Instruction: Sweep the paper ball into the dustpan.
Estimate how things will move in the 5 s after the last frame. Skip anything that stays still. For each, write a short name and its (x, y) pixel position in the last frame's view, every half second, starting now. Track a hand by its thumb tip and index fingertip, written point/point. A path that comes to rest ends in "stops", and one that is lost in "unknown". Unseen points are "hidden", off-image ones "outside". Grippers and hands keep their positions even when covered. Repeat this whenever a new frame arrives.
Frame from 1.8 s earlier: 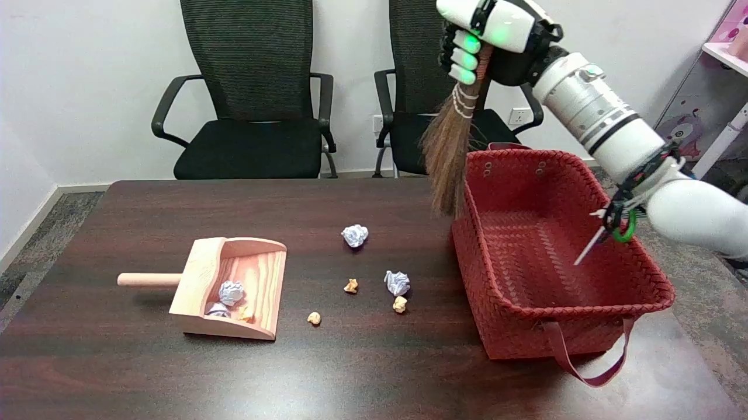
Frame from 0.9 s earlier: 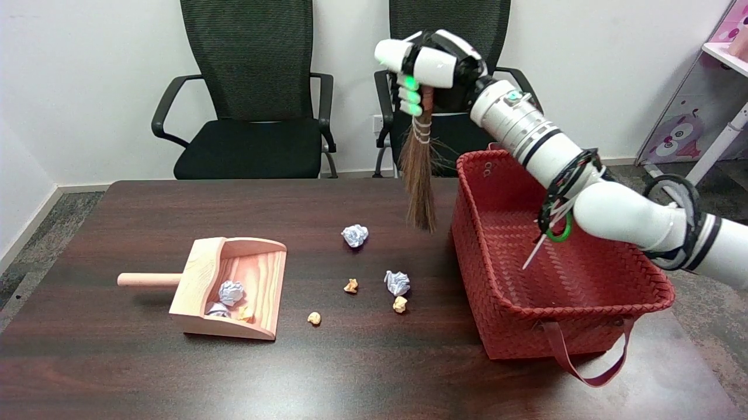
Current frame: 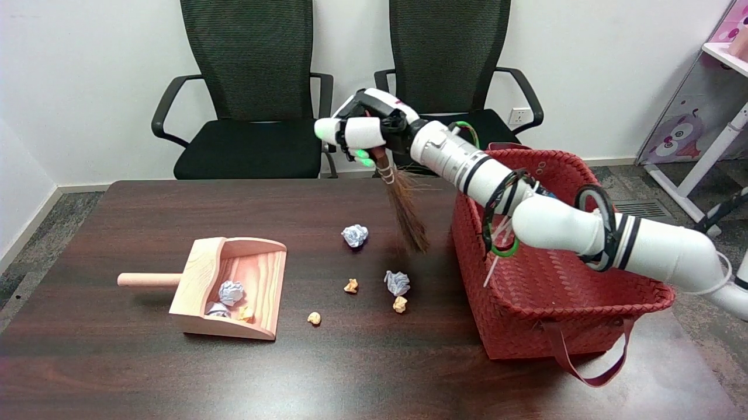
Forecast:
brown straw hand broom: (395, 184) (381, 184) (365, 192) (359, 213) (342, 229) (324, 245) (295, 231) (269, 212) (276, 182) (332, 168) (386, 186)
crumpled white paper ball: (354, 236) (354, 236) (354, 236) (354, 236) (339, 245) (324, 255) (293, 271) (270, 284) stops
small orange paper wad: (351, 286) (351, 286) (351, 286) (351, 286) (341, 290) (331, 295) (315, 303) (303, 309) stops
white five-fingered robot hand: (319, 128)/(361, 144) (296, 149)/(339, 154) (275, 175)/(318, 170) (266, 188)/(307, 187) (251, 184)/(293, 192) (236, 180)/(278, 197) (230, 141)/(270, 169) (228, 98)/(266, 138) (248, 58)/(284, 106) (288, 62)/(323, 106) (337, 91)/(370, 127)

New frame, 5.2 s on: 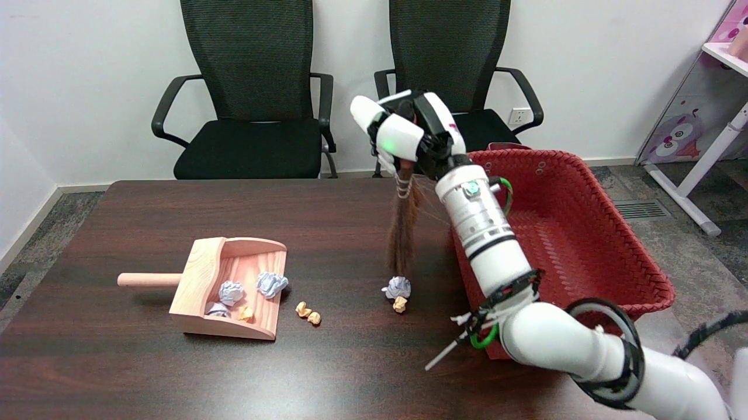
brown straw hand broom: (403, 199) (430, 236) (435, 258) (417, 273) (393, 289) (350, 270) (318, 244) (333, 200) (355, 201) (369, 238) (355, 260)
crumpled white paper ball: (397, 287) (397, 287) (397, 287) (397, 287) (381, 289) (330, 297) (289, 304) stops
small orange paper wad: (303, 309) (303, 309) (303, 309) (303, 309) (303, 309) (279, 308) (260, 307) stops
small orange paper wad: (313, 317) (313, 317) (313, 317) (313, 317) (313, 317) (299, 321) (288, 324) stops
small orange paper wad: (400, 304) (400, 304) (400, 304) (400, 304) hidden hidden (287, 355) stops
white five-fingered robot hand: (355, 106)/(387, 139) (378, 140)/(408, 178) (380, 168)/(413, 204) (351, 197)/(388, 225) (330, 199)/(363, 233) (322, 164)/(348, 203) (325, 124)/(343, 168) (366, 77)/(376, 129) (371, 87)/(382, 137) (337, 135)/(358, 177) (296, 165)/(327, 205)

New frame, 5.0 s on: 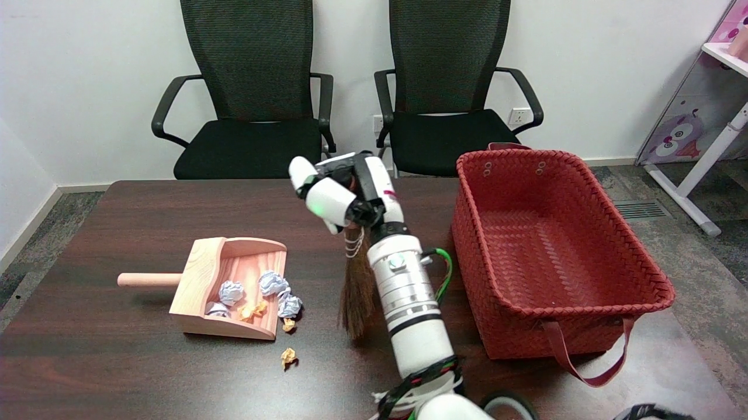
brown straw hand broom: (355, 260) (333, 264) (341, 255) (332, 267) (326, 268) (317, 288) (297, 308) (287, 307) (273, 291) (250, 274) (227, 257)
crumpled white paper ball: (289, 306) (289, 306) (289, 306) (289, 306) (289, 306) (289, 306) hidden hidden hidden hidden (249, 296)
small orange paper wad: (259, 308) (259, 308) (259, 308) (259, 308) (259, 308) (259, 308) (259, 308) (259, 308) (256, 310) (250, 313) (244, 316)
small orange paper wad: (288, 357) (288, 357) (288, 357) (288, 357) (288, 357) (288, 357) hidden hidden hidden hidden (273, 348)
white five-fingered robot hand: (296, 165)/(327, 205) (258, 178)/(296, 212) (249, 189)/(286, 217) (243, 197)/(279, 224) (240, 191)/(273, 219) (240, 203)/(272, 233) (224, 206)/(258, 244) (220, 200)/(251, 242) (221, 178)/(246, 223) (219, 151)/(239, 201) (217, 123)/(232, 178)

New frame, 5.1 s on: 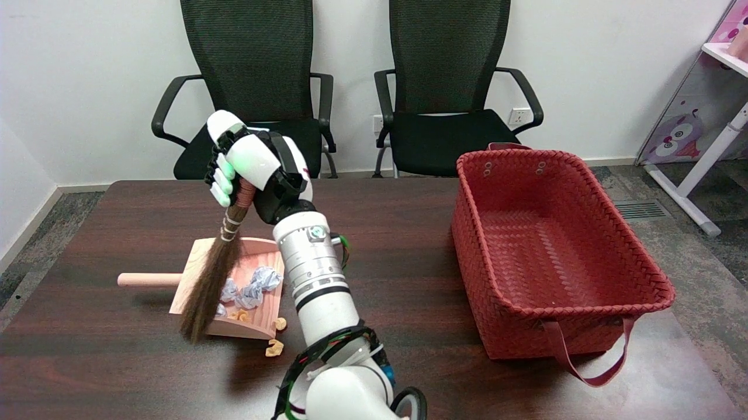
brown straw hand broom: (222, 253) (278, 245) (300, 237) (311, 216) (305, 213) (295, 232) (272, 252) (233, 258) (195, 265) (193, 245) (238, 211)
crumpled white paper ball: (265, 279) (265, 279) (265, 279) (265, 279) (265, 279) (265, 279) (260, 278) (246, 274) (233, 271) stops
crumpled white paper ball: (249, 296) (249, 296) (249, 296) (249, 296) (249, 296) (249, 296) (246, 295) (238, 293) (230, 290) (243, 282) (243, 282)
small orange paper wad: (243, 316) (243, 316) (243, 316) (243, 316) (243, 316) (243, 316) (240, 315) (232, 313) (225, 311) (235, 317) (235, 317)
small orange paper wad: (280, 323) (280, 323) (280, 323) (280, 323) (280, 323) (280, 323) (275, 322) (260, 320) (245, 318) stops
small orange paper wad: (273, 348) (273, 348) (273, 348) (273, 348) (273, 348) (273, 348) (263, 350) (235, 357) (208, 364) stops
white five-fingered robot hand: (216, 118)/(230, 174) (227, 132)/(251, 177) (214, 156)/(252, 191) (208, 177)/(248, 195) (200, 188)/(240, 203) (192, 200)/(230, 219) (176, 200)/(215, 223) (156, 171)/(193, 208) (135, 142)/(171, 193) (136, 112)/(176, 169) (175, 91)/(215, 145)

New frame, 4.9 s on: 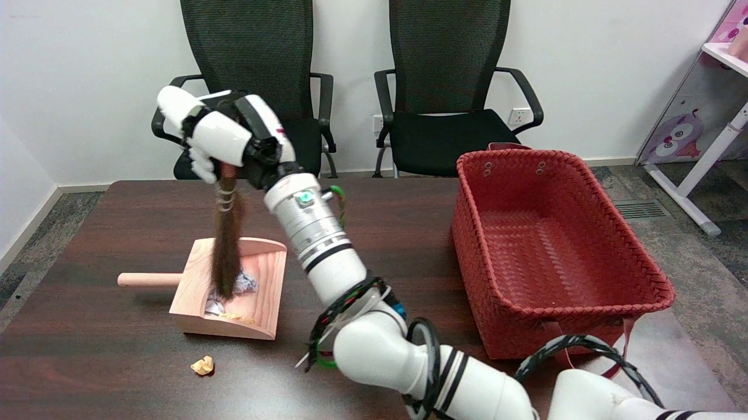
brown straw hand broom: (227, 218) (283, 184) (305, 188) (285, 234) (230, 301) (167, 360) (143, 385) (139, 377) (158, 361) (183, 352) (208, 344)
small orange paper wad: (202, 365) (202, 365) (202, 365) (202, 365) (202, 365) (202, 365) (202, 365) (202, 365) (203, 365) (209, 362) (230, 350)
white five-fingered robot hand: (164, 94)/(203, 149) (220, 78)/(259, 127) (247, 87)/(282, 133) (226, 131)/(265, 183) (160, 180)/(208, 241) (80, 236)/(138, 293) (57, 265)/(115, 316) (54, 259)/(110, 310) (74, 252)/(126, 300) (99, 247)/(147, 292) (127, 237)/(173, 281)

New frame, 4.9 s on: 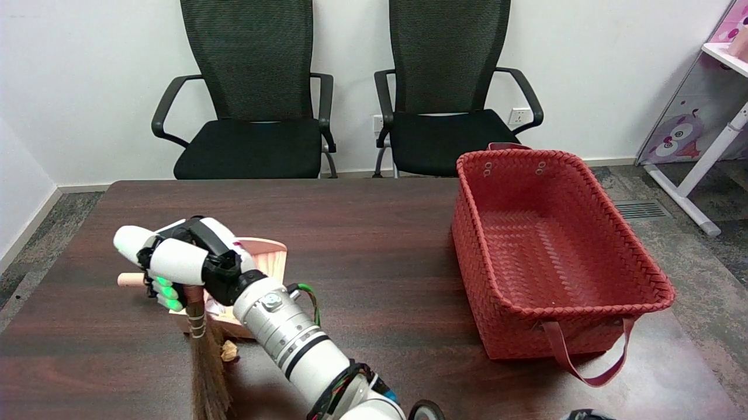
brown straw hand broom: (203, 345) (225, 340) (244, 337) (263, 332) (284, 328) (300, 322) (309, 300) (302, 267) (326, 225) (373, 202) (394, 206)
small orange paper wad: (228, 351) (239, 347) hidden hidden hidden hidden (317, 317) stops
white five-fingered robot hand: (120, 238)/(167, 282) (155, 234)/(197, 278) (188, 229)/(226, 274) (220, 221)/(253, 267) (249, 213)/(278, 259) (262, 210)/(292, 252) (264, 191)/(297, 233) (270, 146)/(302, 195) (288, 107)/(322, 159) (309, 103)/(347, 148) (316, 117)/(356, 158)

